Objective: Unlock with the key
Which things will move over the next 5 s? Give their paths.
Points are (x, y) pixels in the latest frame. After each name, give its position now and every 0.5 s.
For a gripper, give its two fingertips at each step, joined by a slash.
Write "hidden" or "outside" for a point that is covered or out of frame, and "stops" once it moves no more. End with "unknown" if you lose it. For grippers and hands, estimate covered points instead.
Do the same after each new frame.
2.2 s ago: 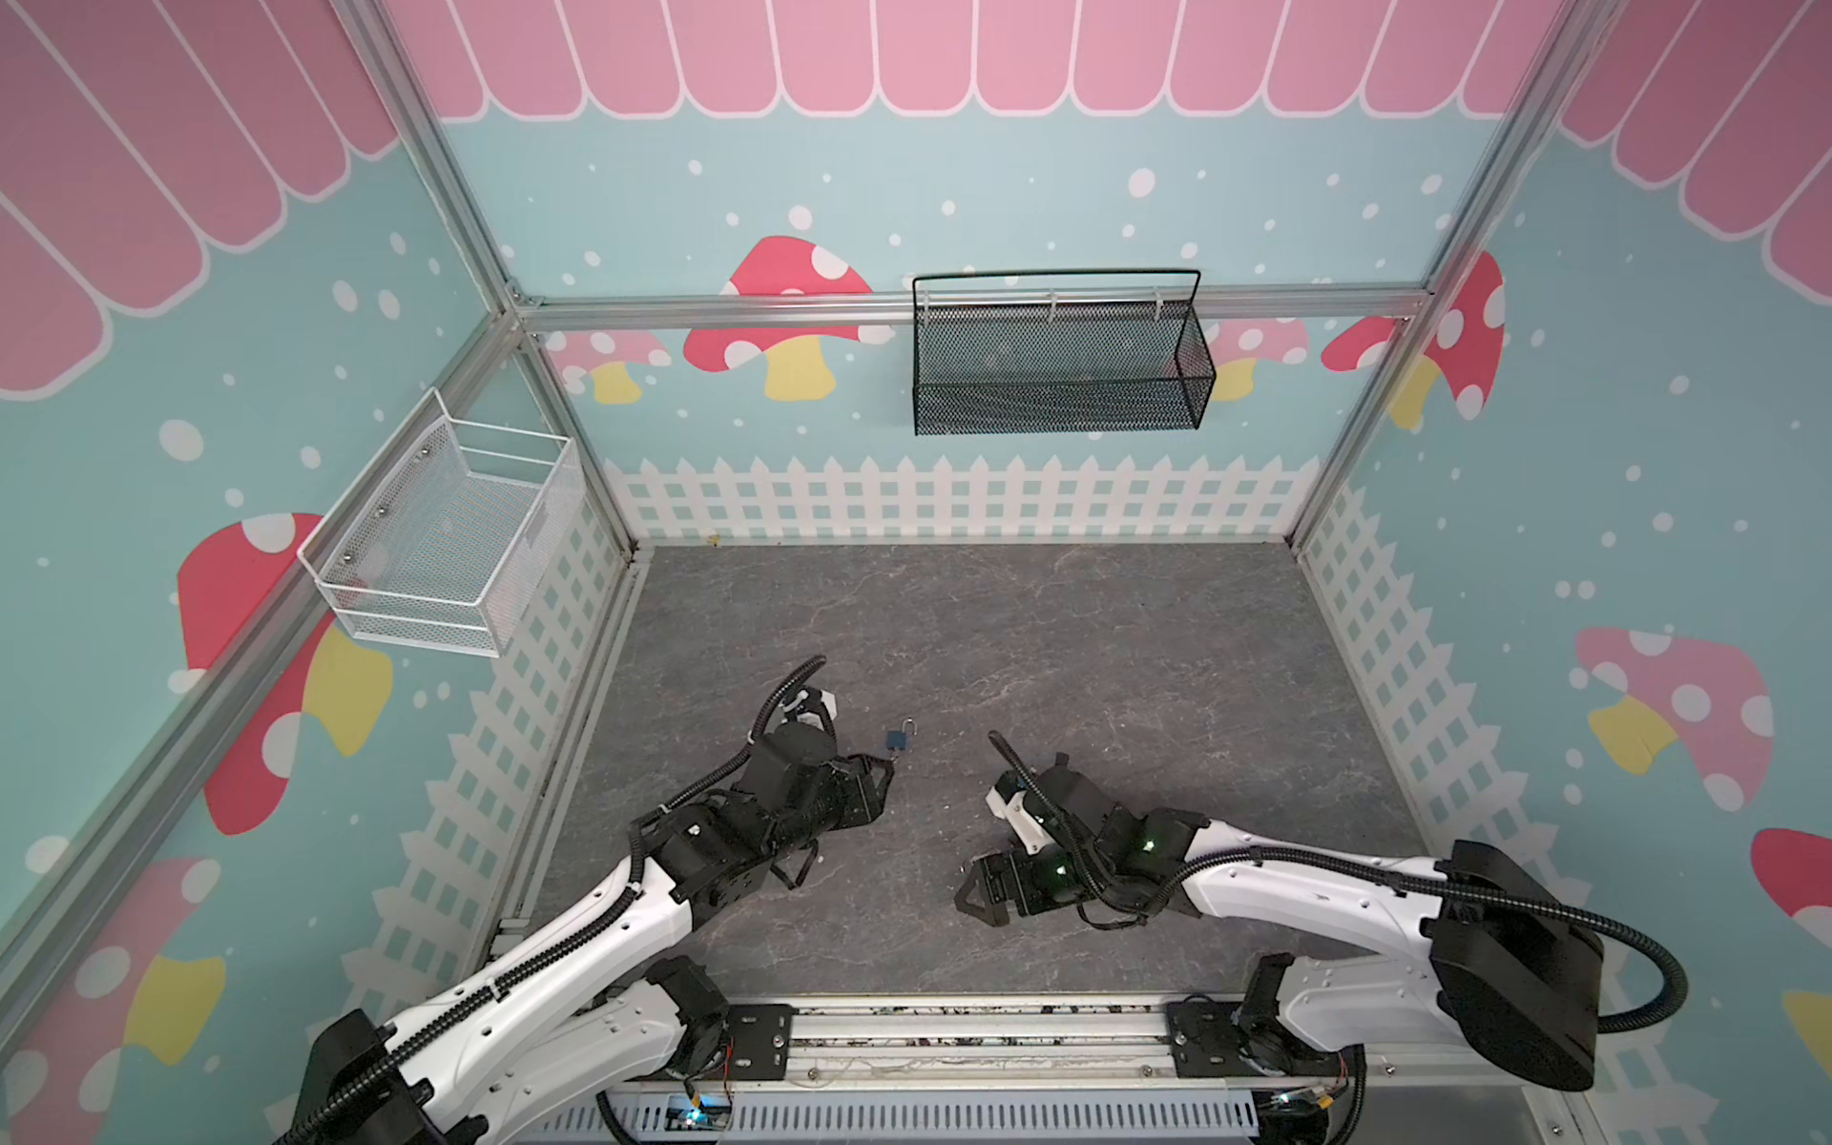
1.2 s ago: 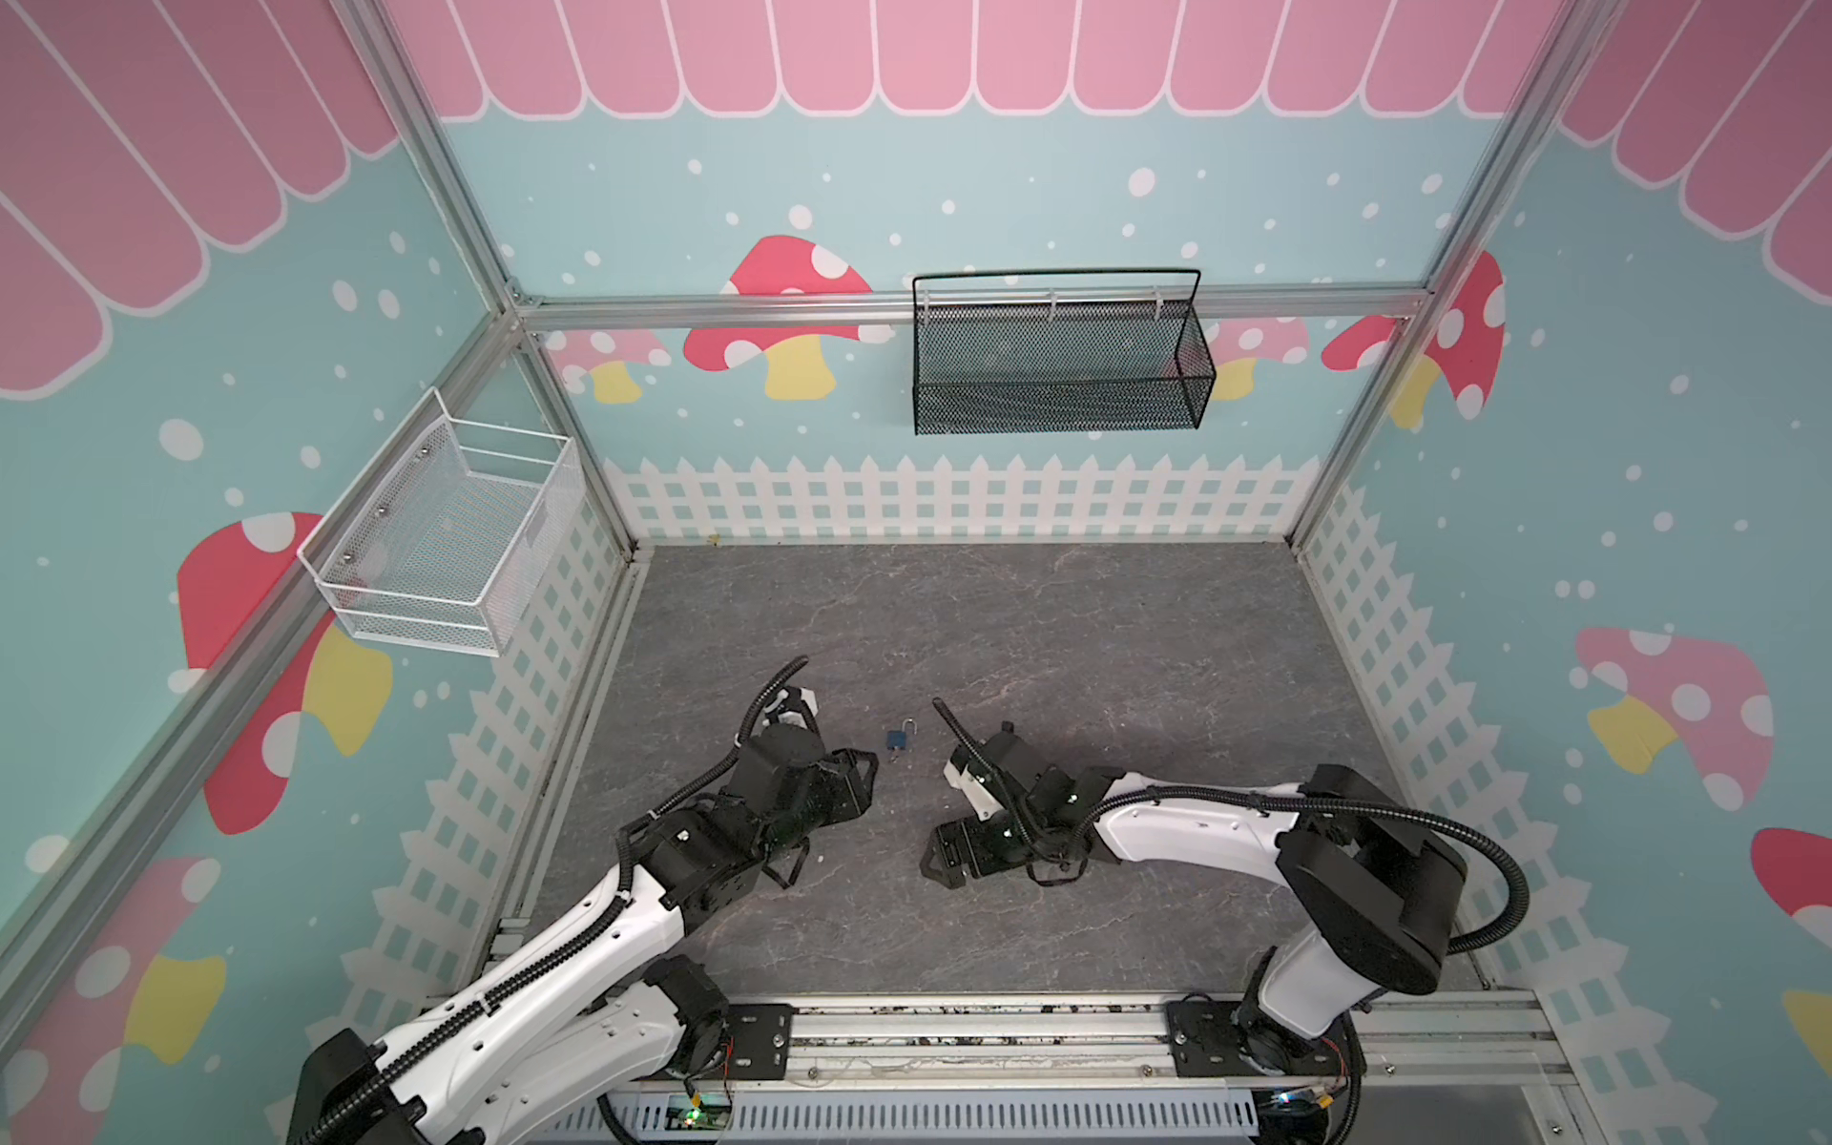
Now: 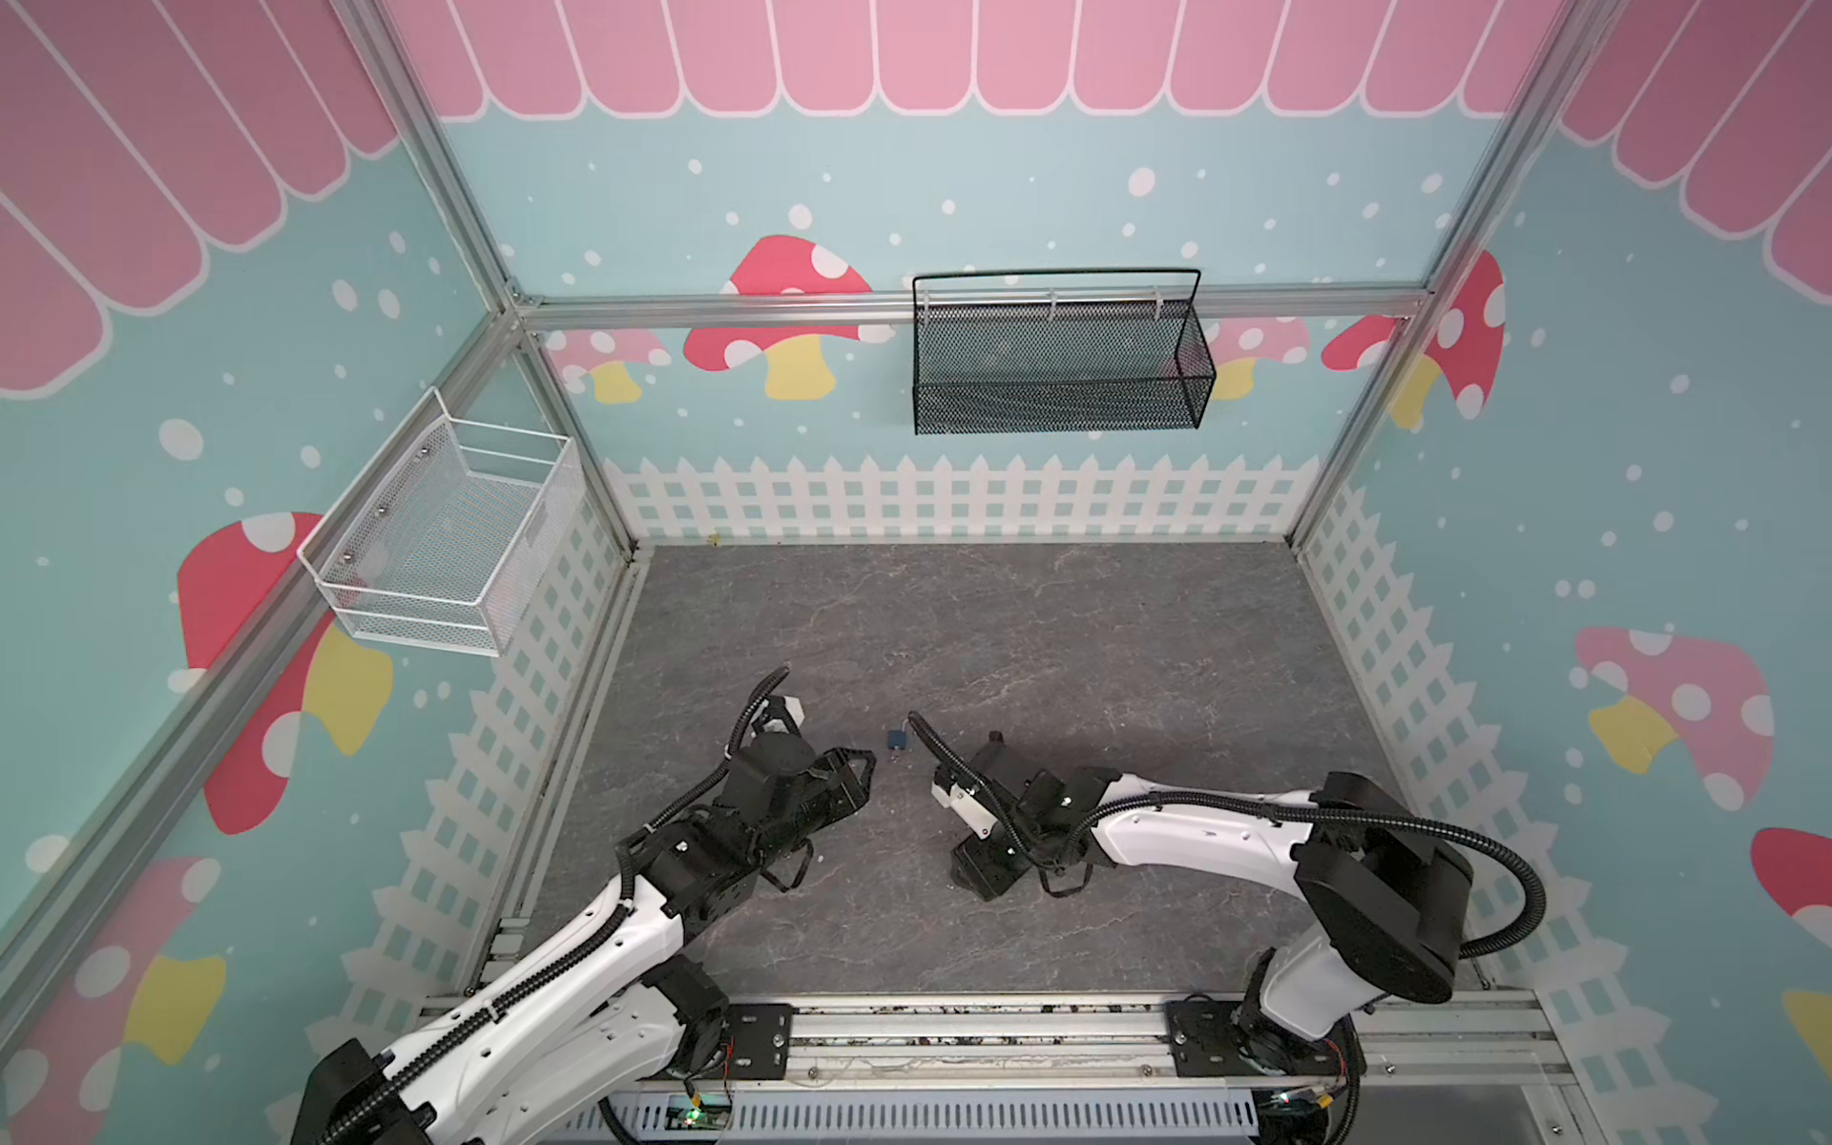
robot's left gripper: (845, 772)/(872, 758) (839, 768)/(864, 754) (838, 770)/(864, 756) (838, 770)/(864, 756) (845, 774)/(870, 759) (851, 773)/(875, 758) (853, 779)/(876, 764) (871, 762)/(891, 747) (918, 741)/(936, 731) (964, 726)/(980, 722) (969, 716)/(978, 715)
robot's right gripper: (946, 874)/(977, 856) (951, 879)/(973, 864) (953, 865)/(973, 851) (956, 866)/(972, 854) (955, 859)/(962, 853) (959, 854)/(960, 853) (965, 853)/(965, 853) (963, 833)/(964, 833) (972, 780)/(972, 780) (974, 761)/(974, 761) (977, 749)/(977, 749)

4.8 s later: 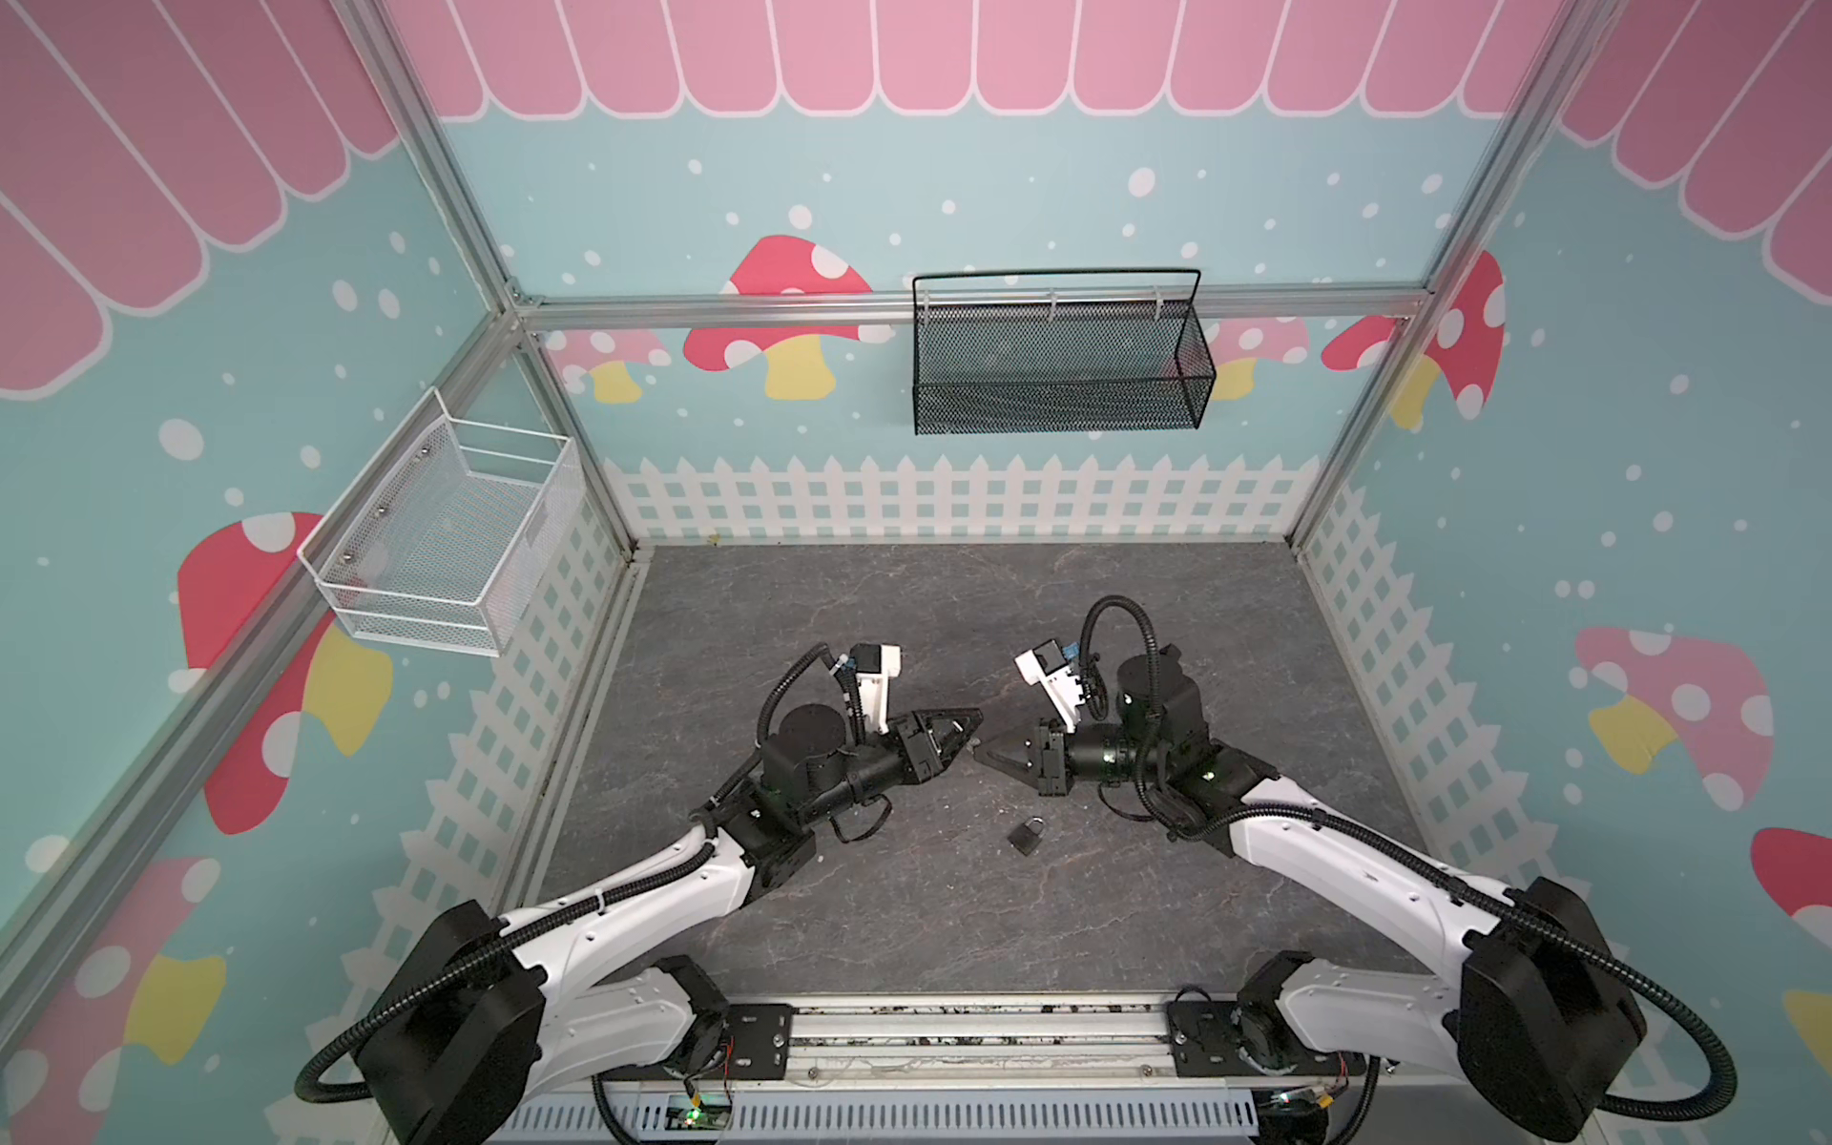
small silver key: (973, 744) (973, 741) (973, 741) (973, 739) (982, 735) (993, 728) (993, 727) (993, 727) (993, 727) (1002, 730) (1045, 746)
robot's left gripper: (968, 720)/(981, 717) (970, 717)/(977, 716) (972, 717)/(973, 717) (974, 718)/(974, 718) (982, 713)/(982, 713) (998, 708)/(998, 709) (998, 711)/(998, 711) (1000, 711)/(1000, 712) (1000, 711)/(1000, 711) (991, 707)/(1001, 710) (973, 747)/(998, 750)
robot's right gripper: (977, 751)/(977, 751) (979, 746)/(979, 746) (980, 746)/(980, 746) (983, 745)/(985, 744) (988, 744)/(995, 739) (994, 740)/(996, 735) (998, 735)/(999, 732) (996, 738)/(996, 736) (995, 739)/(995, 739) (998, 737)/(998, 736) (1047, 759)/(1048, 759)

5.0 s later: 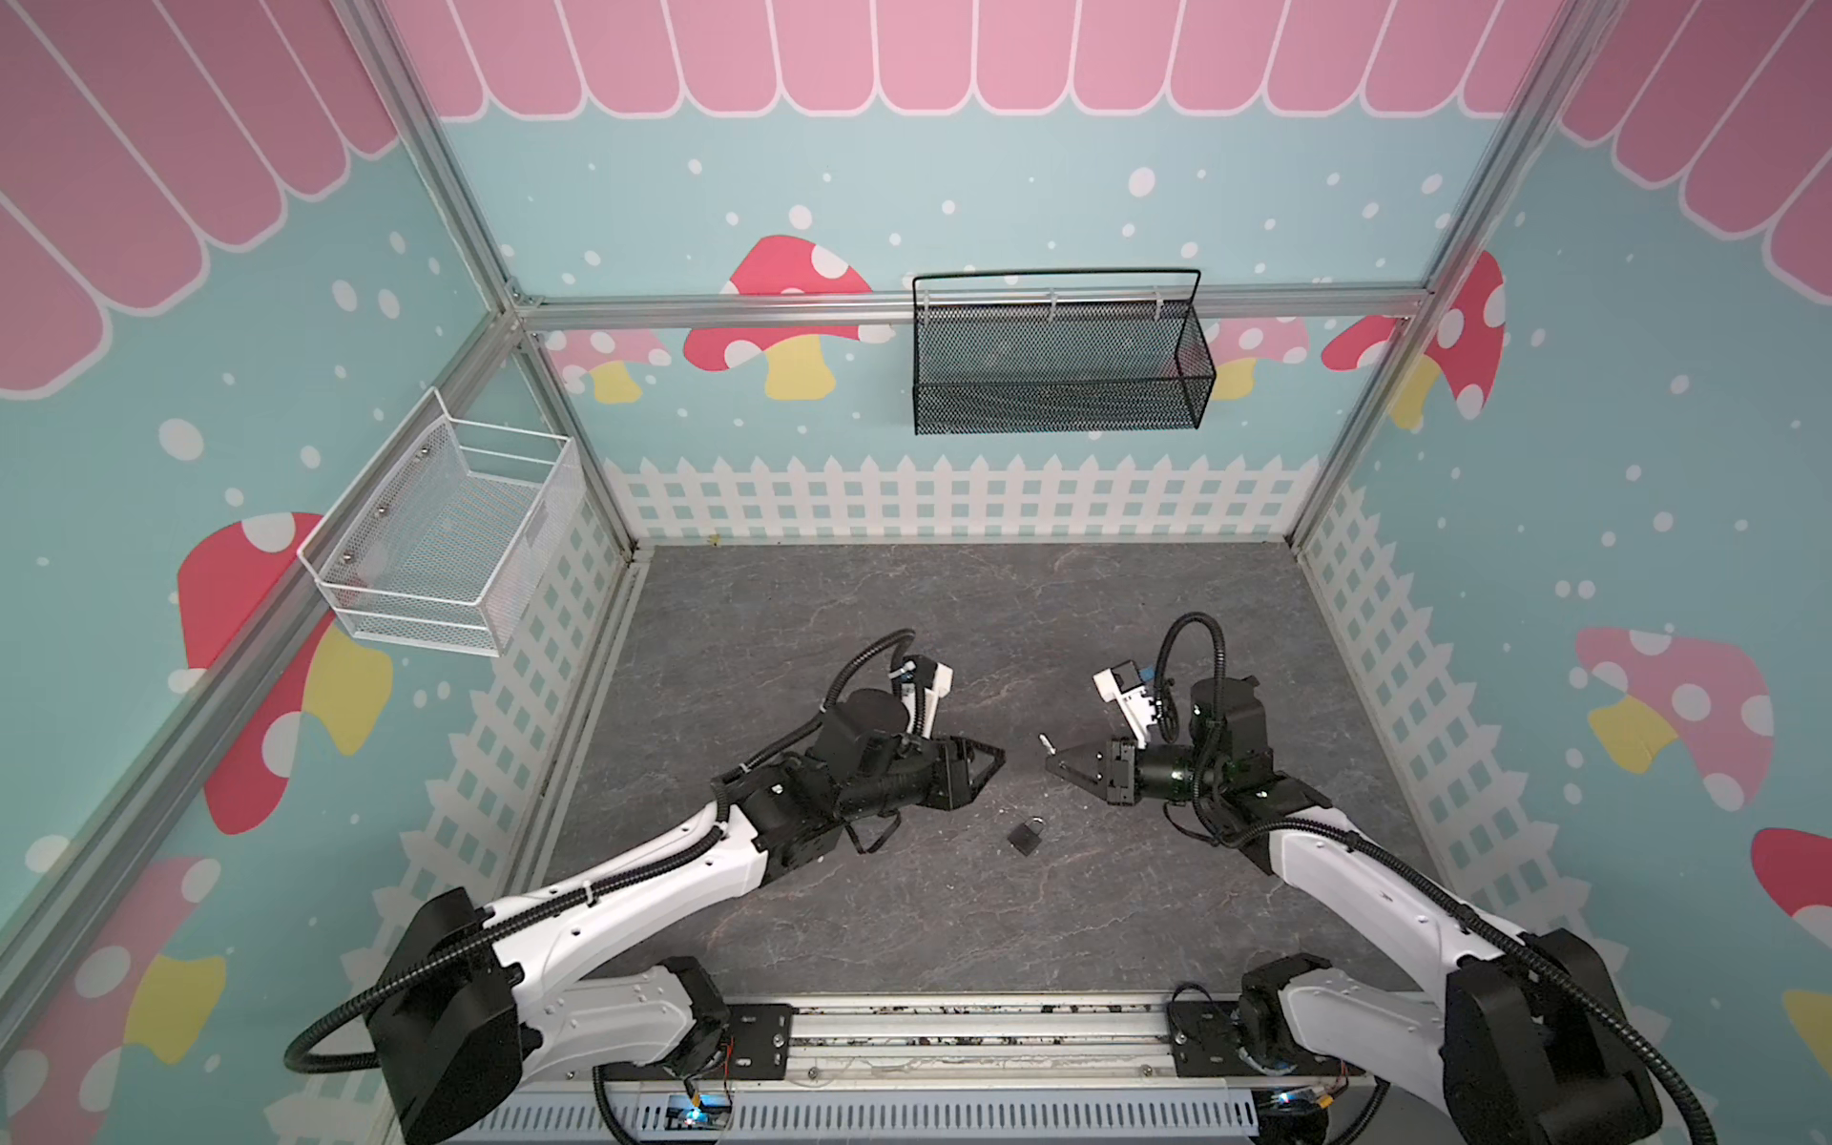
small silver key: (1048, 747) (1076, 799) (1094, 804) (1105, 807) hidden hidden hidden (1105, 808) (1080, 811) (1043, 821) (1000, 825)
black padlock: (1025, 836) hidden hidden hidden hidden hidden hidden hidden hidden (996, 768) (988, 774)
robot's left gripper: (976, 755)/(1003, 758) (1003, 826)/(1039, 841) (1013, 827)/(1050, 849) (1013, 833)/(1048, 854) (1018, 836)/(1048, 851) (1020, 834)/(1044, 846) (1026, 838)/(1037, 843) (1008, 827)/(1023, 832) (983, 787)/(998, 782) (976, 794)/(987, 783) (964, 796)/(975, 785)
robot's right gripper: (1052, 762)/(1052, 762) (1078, 811)/(1079, 812) (1092, 815)/(1093, 816) (1099, 813)/(1100, 813) (1104, 814)/(1105, 814) (1105, 815)/(1106, 816) (1105, 814)/(1107, 815) (1107, 817)/(1108, 817) (1103, 809)/(1104, 810) (1037, 835)/(1038, 836) (995, 844)/(996, 845)

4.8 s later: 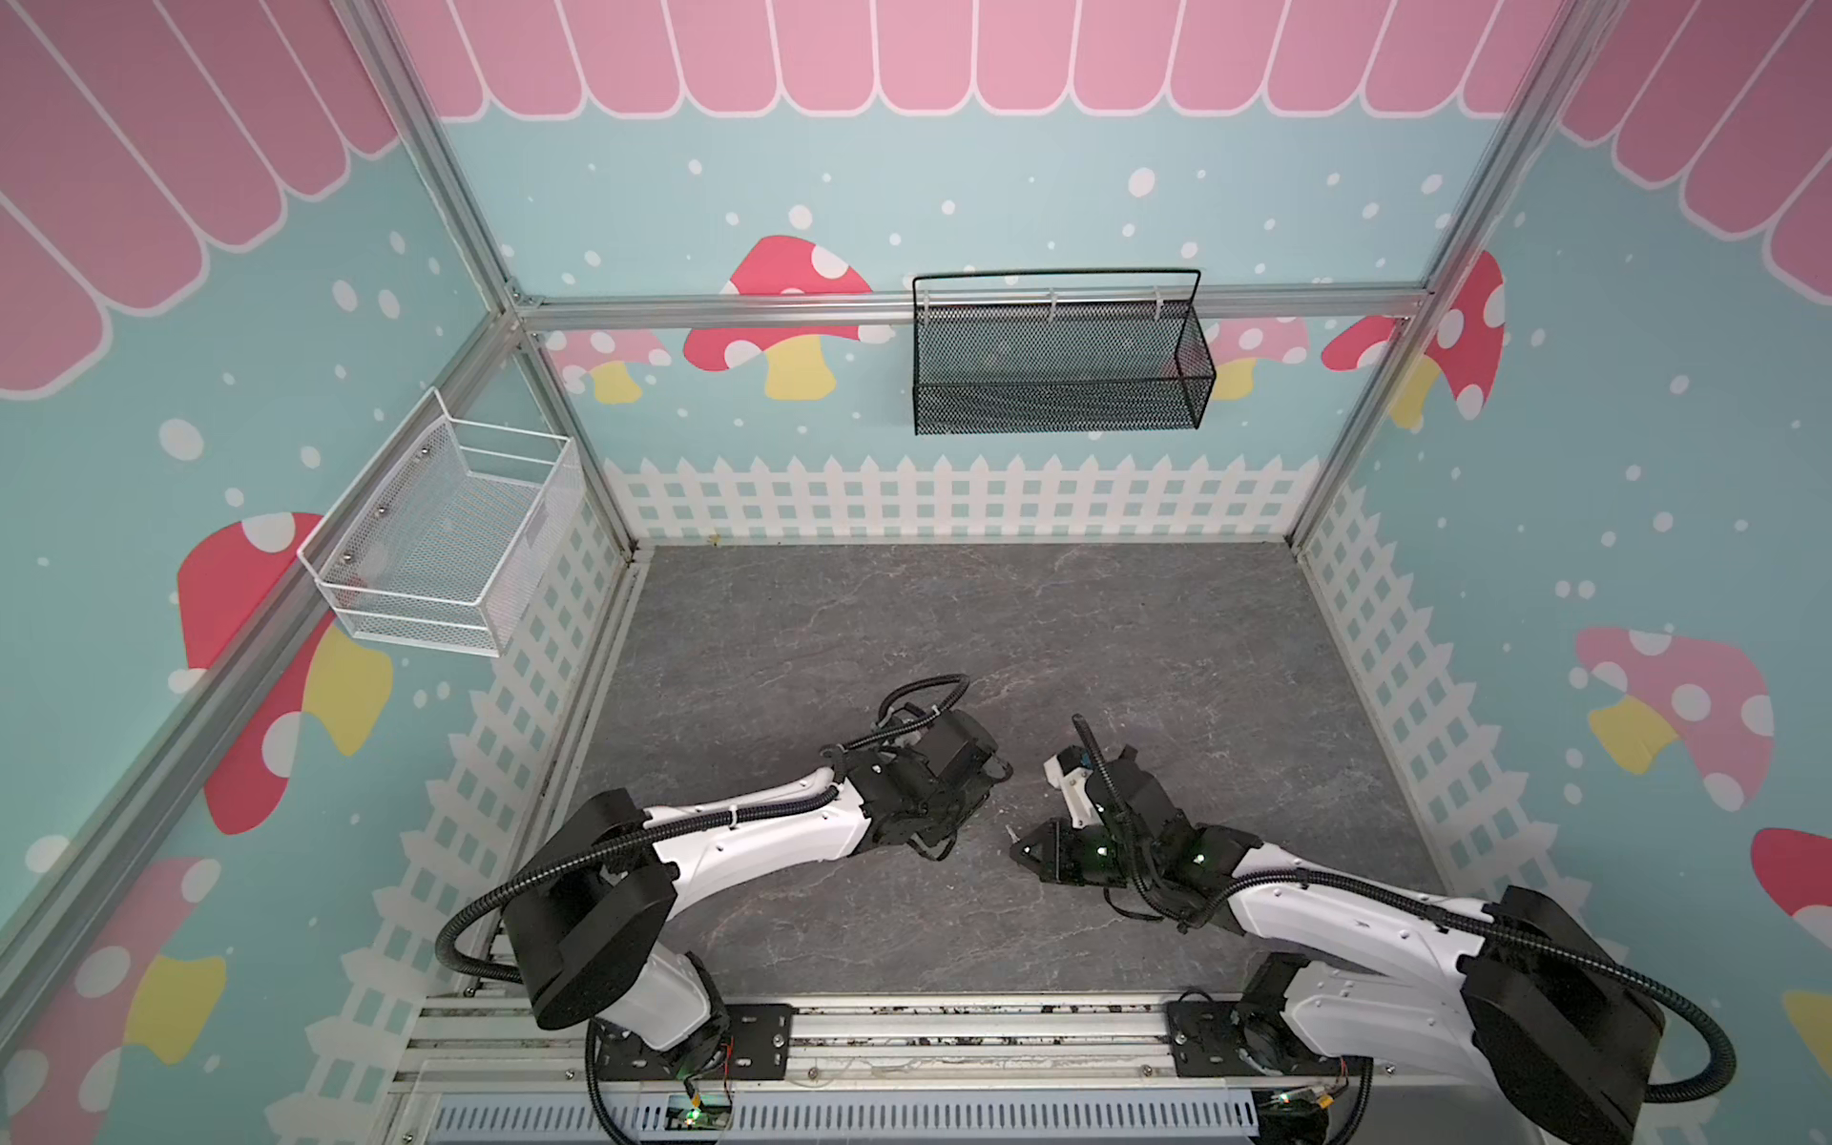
small silver key: (1011, 833) (985, 813) (973, 813) (971, 813) (973, 813) (970, 810) (970, 805) (969, 801) stops
robot's right gripper: (1009, 850)/(1010, 851) (980, 828)/(982, 828) (966, 823)/(967, 824) (967, 826)/(968, 827) (970, 825)/(971, 826) (968, 819)/(969, 819) (967, 812)/(968, 812) stops

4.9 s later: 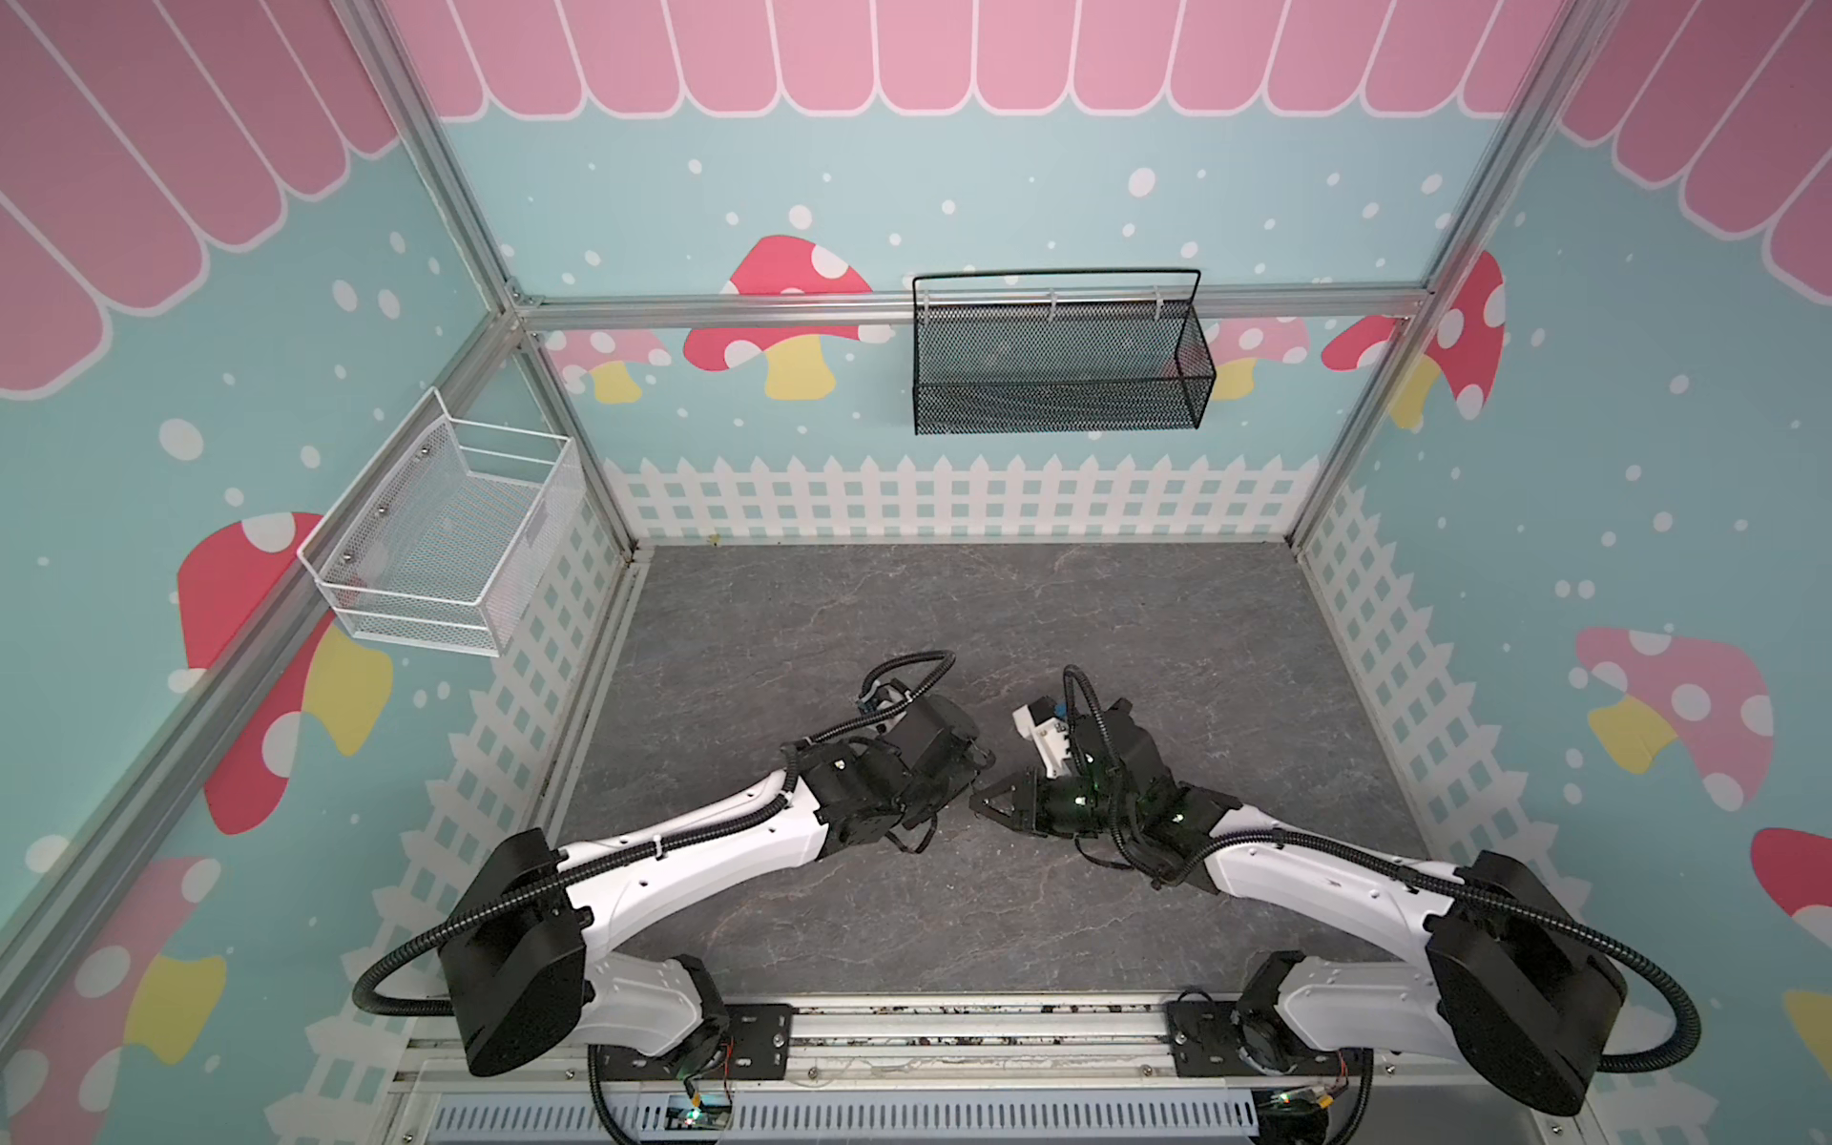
small silver key: (973, 790) (964, 788) (949, 798) (927, 819) (908, 819) (899, 820) (897, 820) (896, 818) (898, 815) stops
black padlock: (973, 764) (959, 763) (941, 761) (921, 760) (920, 752) (920, 746) (922, 744) (922, 745) (925, 746) stops
robot's left gripper: (953, 770)/(965, 760) (939, 782)/(951, 772) (918, 779)/(928, 767) (888, 792)/(899, 780) (875, 799)/(888, 789) (876, 798)/(889, 788) (877, 796)/(890, 786) (877, 796)/(890, 786) (878, 797)/(892, 788) (890, 797)/(903, 787) (899, 795)/(913, 786)
robot's right gripper: (971, 798)/(972, 799) (967, 782)/(968, 782) (952, 809)/(952, 810) (918, 834)/(918, 834) (899, 832)/(899, 833) (894, 837)/(894, 837) (893, 832)/(894, 832) (893, 827)/(894, 827) (892, 825)/(892, 825) (903, 821)/(903, 821) (912, 818)/(913, 818)

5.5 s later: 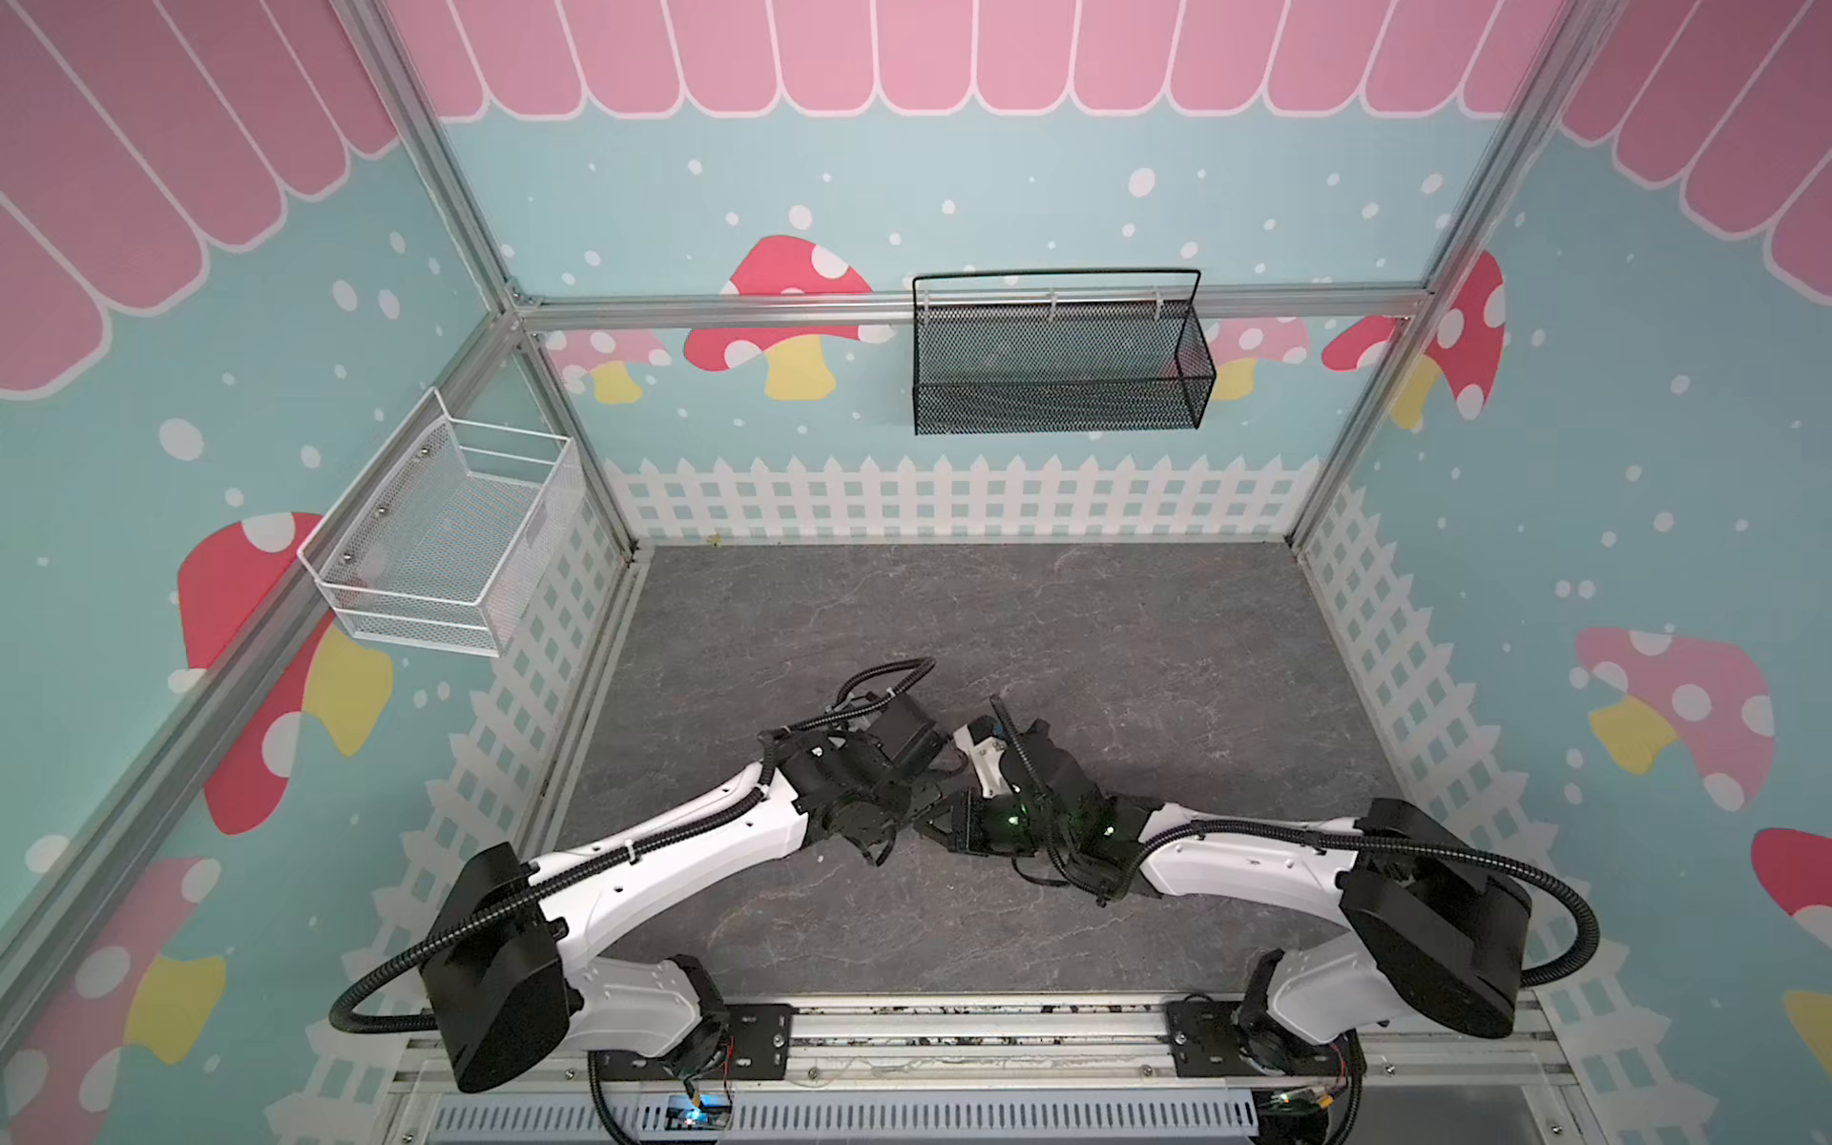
small silver key: (913, 810) (913, 805) (915, 800) (918, 794) (922, 784) (927, 773) hidden hidden hidden hidden hidden
black padlock: (939, 764) (934, 767) (929, 769) (919, 768) (915, 761) (919, 748) (902, 733) (927, 735) (948, 735) stops
robot's left gripper: (906, 806)/(920, 796) (905, 802)/(919, 792) (904, 797)/(917, 786) (909, 786)/(921, 775) (911, 771)/(923, 760) (911, 753)/(925, 744) (893, 733)/(908, 729) (914, 743)/(929, 746) (952, 740)/(966, 746) stops
robot's right gripper: (914, 817)/(915, 817) (913, 812)/(913, 812) (911, 810)/(912, 811) (915, 801)/(916, 801) (919, 789)/(919, 789) (926, 773)/(936, 772) (992, 735)/(1024, 729) (975, 698)/(1019, 689) (955, 689)/(1003, 674) (961, 696)/(1013, 680) (979, 697)/(1030, 683)

